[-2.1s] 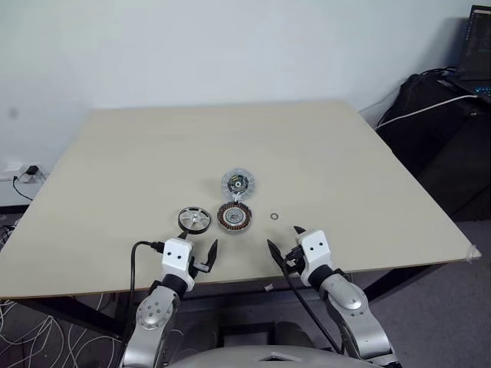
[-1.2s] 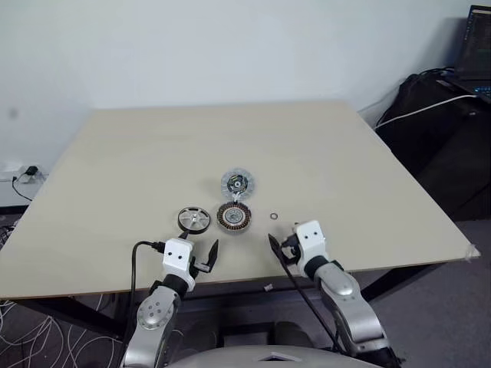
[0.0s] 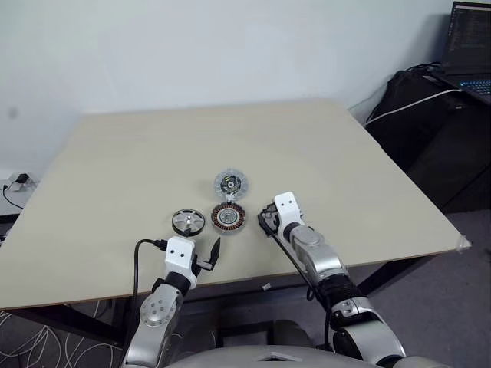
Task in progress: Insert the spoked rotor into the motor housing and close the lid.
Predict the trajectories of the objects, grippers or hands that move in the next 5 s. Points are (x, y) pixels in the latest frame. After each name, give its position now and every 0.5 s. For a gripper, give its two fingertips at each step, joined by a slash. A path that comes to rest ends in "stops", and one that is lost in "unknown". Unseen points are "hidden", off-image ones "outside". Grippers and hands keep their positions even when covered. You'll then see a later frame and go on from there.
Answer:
right gripper: (258, 215)/(282, 209) (256, 215)/(275, 209) (263, 218)/(275, 213) (259, 217)/(275, 212) (257, 217)/(274, 213) (260, 218)/(274, 215) (261, 218)/(274, 215) (264, 217)/(272, 215) (263, 215)/(269, 213) (254, 210)/(260, 207) (253, 213)/(259, 209)

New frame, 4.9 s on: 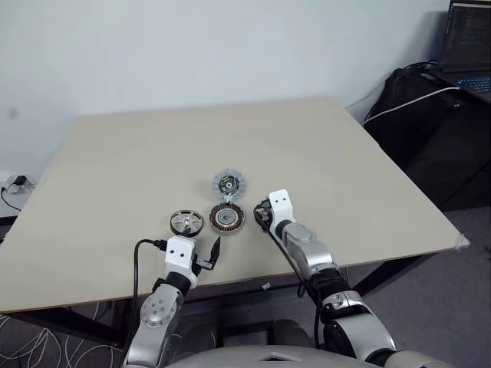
right gripper: (255, 212)/(262, 209) (244, 213)/(250, 210) (232, 214)/(238, 211) (222, 216)/(228, 213) (225, 217)/(231, 214) (222, 217)/(230, 213) (220, 218)/(233, 212) (220, 216)/(231, 212) (222, 217)/(228, 214) stops

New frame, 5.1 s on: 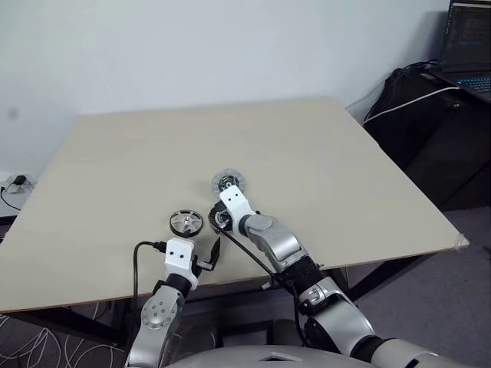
spoked rotor: (186, 223) (186, 223) (186, 223) (186, 223) (188, 222) (188, 222) (189, 221) (189, 221) (189, 221) (197, 218) (210, 213)
left gripper: (189, 229)/(220, 237) (189, 229)/(220, 237) (189, 229)/(220, 237) (189, 229)/(220, 237) (189, 229)/(220, 237) (189, 229)/(220, 236) (167, 233)/(195, 231) (162, 234)/(181, 225) (177, 229)/(183, 221) (188, 227)/(189, 220) (200, 224)/(200, 216)
right gripper: (223, 217)/(228, 215) (223, 216)/(228, 214) (222, 215)/(227, 213) (222, 216)/(227, 214) (224, 216)/(229, 214) (229, 212)/(233, 210) (241, 211)/(244, 208) (251, 217)/(254, 215) (254, 228)/(257, 226) (256, 232)/(259, 230) (256, 234)/(259, 231)

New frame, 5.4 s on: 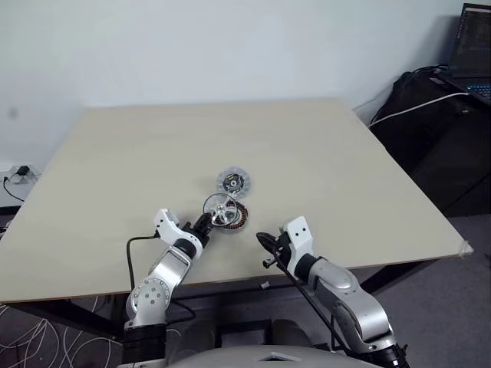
spoked rotor: (220, 209) (229, 212) (232, 213) (233, 213) (233, 215) (230, 215) stops
left gripper: (209, 221)/(209, 213) (217, 222)/(217, 215) (220, 222)/(221, 212) (222, 227)/(226, 204) (216, 225)/(221, 203) (202, 229)/(208, 226) (213, 233)/(218, 231) (219, 234)/(223, 234) (220, 236)/(223, 236) stops
right gripper: (256, 235)/(259, 232) (256, 234)/(259, 232) (257, 234)/(259, 232) (257, 234)/(259, 232) (257, 234)/(259, 232) (248, 217)/(255, 215) (233, 216)/(248, 209) (228, 217)/(247, 208) (232, 222)/(247, 208) (236, 226)/(245, 207) (237, 226)/(244, 208)

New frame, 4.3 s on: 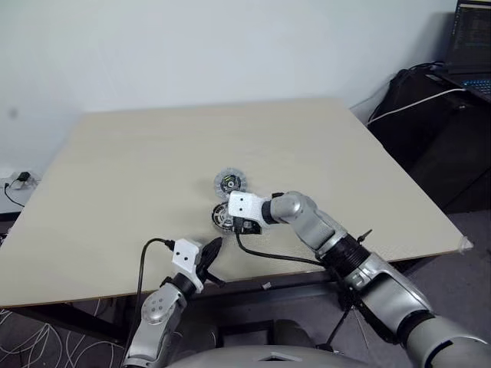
spoked rotor: (229, 216) (229, 216) (228, 216) (229, 215) (237, 214) (255, 223) (261, 228) (249, 226) (234, 224) stops
motor housing with copper coils: (229, 219) (229, 219) (228, 219) (229, 218) (235, 217) (251, 224) (256, 230) (246, 228) (234, 226) stops
gray lid with circuit board: (230, 184) (231, 184) (230, 184) (234, 183) (253, 188) hidden hidden hidden (265, 209) stops
right gripper: (236, 225)/(245, 207) (236, 226)/(245, 208) (237, 226)/(243, 209) (236, 220)/(239, 211) (239, 219)/(244, 210) (252, 228)/(256, 217) (254, 233)/(258, 222) (241, 232)/(247, 221) (227, 232)/(235, 219) (216, 229)/(228, 212) (242, 167)/(255, 159)

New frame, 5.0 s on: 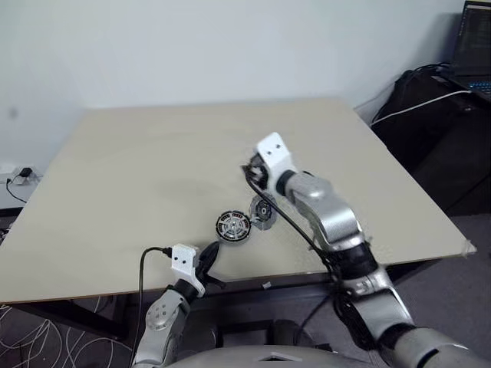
gray lid with circuit board: (263, 211) (262, 211) (256, 210) (244, 213) (240, 217) (239, 219) (234, 222) stops
right gripper: (242, 167)/(255, 159) (292, 215)/(319, 205) (269, 216)/(293, 205) (237, 219)/(260, 205) (240, 213)/(263, 202) (248, 213)/(263, 203) (237, 226)/(250, 216) (228, 231)/(241, 220) (229, 220)/(241, 210) (228, 221)/(240, 203) (223, 230)/(235, 207)

